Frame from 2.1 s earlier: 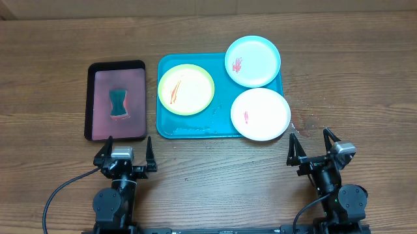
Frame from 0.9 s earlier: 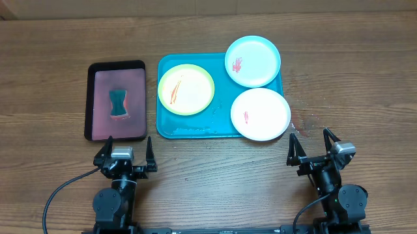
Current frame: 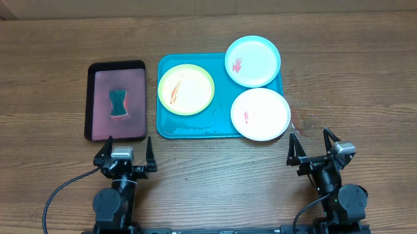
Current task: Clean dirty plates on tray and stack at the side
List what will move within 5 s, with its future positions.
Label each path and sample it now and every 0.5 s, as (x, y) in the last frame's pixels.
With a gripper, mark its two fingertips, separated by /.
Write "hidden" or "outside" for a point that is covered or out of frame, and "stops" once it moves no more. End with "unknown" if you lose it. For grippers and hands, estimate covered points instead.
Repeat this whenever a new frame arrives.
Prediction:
robot's left gripper: (112, 138)/(148, 137) (112, 138)/(148, 137) (113, 137)/(148, 137) (121, 137)/(156, 142) (109, 116)/(150, 124) (93, 62)/(139, 68) (109, 56)/(147, 59) (99, 69)/(131, 65) (94, 71)/(126, 64) (101, 83)/(132, 76) (103, 87)/(132, 80)
robot's right gripper: (293, 134)/(324, 132) (293, 134)/(324, 132) (293, 134)/(325, 131) (292, 134)/(324, 129) (305, 114)/(342, 107) (297, 46)/(336, 43) (261, 27)/(286, 31) (216, 66)/(237, 65) (213, 82)/(223, 82) (216, 88)/(220, 89) (213, 91)/(215, 91)

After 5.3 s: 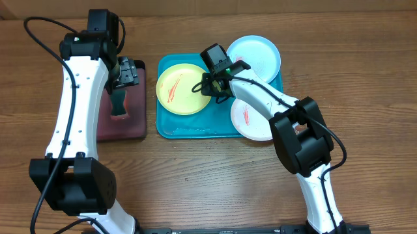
yellow plate: (184, 89) (184, 88) (184, 88) (184, 88) (184, 88) (184, 88) (185, 90) (188, 93) (194, 96) stops
green and pink sponge: (119, 104) (119, 104) (119, 104) (119, 104) (119, 104) (119, 103) (118, 86) (144, 72) (176, 78) (182, 92) (189, 93)
robot's left gripper: (99, 89)/(128, 81) (110, 98)/(132, 93) (104, 100)/(116, 97) (112, 106)/(121, 104) (115, 105)/(122, 104) (119, 105)/(120, 105) (116, 93)/(116, 93) (150, 69)/(150, 69) (176, 79)/(176, 79) (194, 97)/(194, 97) (180, 102)/(180, 102)
robot's right gripper: (214, 91)/(214, 91) (213, 91)/(214, 91) (213, 91)/(214, 91) (213, 91)/(214, 91) (213, 91)/(214, 91) (213, 91)/(214, 91) (214, 93)/(214, 93) (218, 99)/(218, 99) (225, 98)/(225, 98) stops

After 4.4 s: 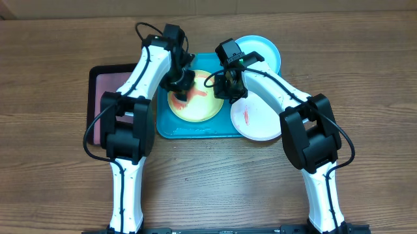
yellow plate: (195, 96) (196, 94) (197, 93) (198, 91) (196, 95) (195, 99) (195, 102) (201, 99) (207, 78) (213, 59) (213, 57)
green and pink sponge: (181, 92) (188, 93) (195, 94) (203, 96) (198, 90) (192, 83) (180, 75) (159, 68) stops
robot's left gripper: (188, 93)/(189, 93) (186, 101)/(186, 101) (183, 77)/(183, 77) (200, 100)/(200, 100) (179, 81)/(179, 81) (187, 93)/(187, 93) (178, 70)/(178, 70) (158, 65)/(158, 65) stops
robot's right gripper: (226, 98)/(226, 98) (224, 97)/(224, 97) (226, 96)/(226, 96) (228, 95)/(228, 95) (228, 95)/(228, 95) (228, 101)/(228, 101) (224, 108)/(224, 108) (236, 92)/(236, 92) (241, 80)/(241, 80) (239, 70)/(239, 70) (250, 61)/(250, 61)

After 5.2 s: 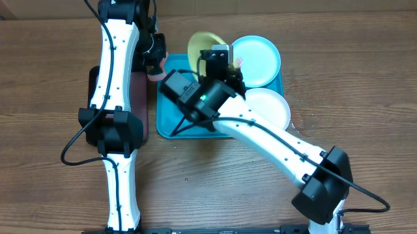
yellow plate: (212, 58) (266, 55) (308, 66) (321, 88) (319, 93) stops
pale pink plate: (261, 114) (261, 114) (261, 114) (261, 114) (261, 114) (261, 114) (260, 114) (250, 110) (228, 104) (207, 102) (203, 101)
green and pink sponge: (157, 67) (159, 67) (162, 67) (164, 66) (165, 65) (167, 64) (168, 64) (168, 64) (169, 64) (170, 64) (174, 64)
robot's left gripper: (157, 63)/(157, 63) (157, 63)/(157, 63) (162, 63)/(162, 63) (162, 62)/(163, 62) (163, 61)/(163, 61) (168, 61)/(168, 61) (168, 61)/(168, 61) (168, 61)/(168, 61) (168, 61)/(168, 61) (169, 61)/(169, 61) (173, 60)/(173, 60)
robot's right gripper: (247, 72)/(247, 72) (277, 79)/(277, 79) (345, 93)/(345, 93) (339, 112)/(341, 113) (335, 97)/(350, 110) (294, 113)/(305, 117) (286, 121)/(293, 122) (289, 123)/(289, 123) (244, 107)/(244, 107) (231, 108)/(236, 109) (232, 105)/(235, 106)

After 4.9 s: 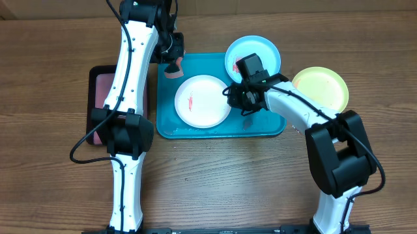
pale pink plate: (203, 101) (202, 101) (201, 100) (201, 102) (201, 102) (200, 102) (199, 102) (199, 102) (199, 103) (195, 106) (192, 109)
green and pink sponge: (174, 64) (173, 65) (189, 88) (190, 98) (190, 97) (186, 95) (183, 94) (186, 98) (188, 105) (191, 99) (184, 113)
robot's left gripper: (173, 60)/(173, 60) (173, 61)/(173, 61) (188, 87)/(189, 87) (192, 98)/(192, 98) (204, 102)/(204, 102) (194, 98)/(195, 98) (183, 90)/(183, 90) (186, 94)/(186, 94) (190, 105)/(190, 105) (192, 97)/(192, 97) (185, 112)/(185, 112)
robot's right gripper: (233, 103)/(237, 104) (231, 107)/(231, 107) (231, 107)/(231, 107) (231, 107)/(231, 107) (231, 107)/(231, 107) (228, 108)/(228, 108) (229, 108)/(229, 108) (229, 108)/(229, 108) (228, 107)/(228, 107) (225, 111)/(225, 111) (222, 113)/(222, 113)

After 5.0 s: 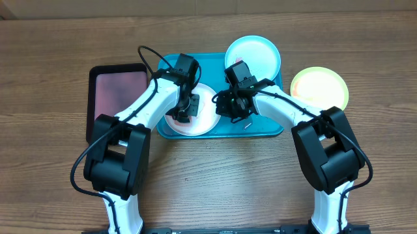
pale pink plate: (192, 109) (193, 109) (191, 110) (200, 109) (210, 108) (217, 101) (223, 90) (230, 80) (271, 75) (335, 75) (320, 92)
green and pink sponge: (184, 113) (198, 99) (176, 117) (172, 105) (168, 93) (167, 89) stops
robot's left gripper: (185, 112)/(185, 112) (198, 98)/(198, 98) (172, 114)/(172, 114) (196, 101)/(196, 101) (168, 85)/(168, 85) stops
robot's right gripper: (222, 113)/(222, 113) (222, 113)/(222, 113) (221, 114)/(221, 114) (222, 114)/(222, 114) (232, 116)/(232, 116) (266, 98)/(266, 98) (262, 81)/(262, 81) (263, 81)/(263, 81) (301, 93)/(301, 93) (357, 98)/(357, 98) (331, 100)/(349, 116)

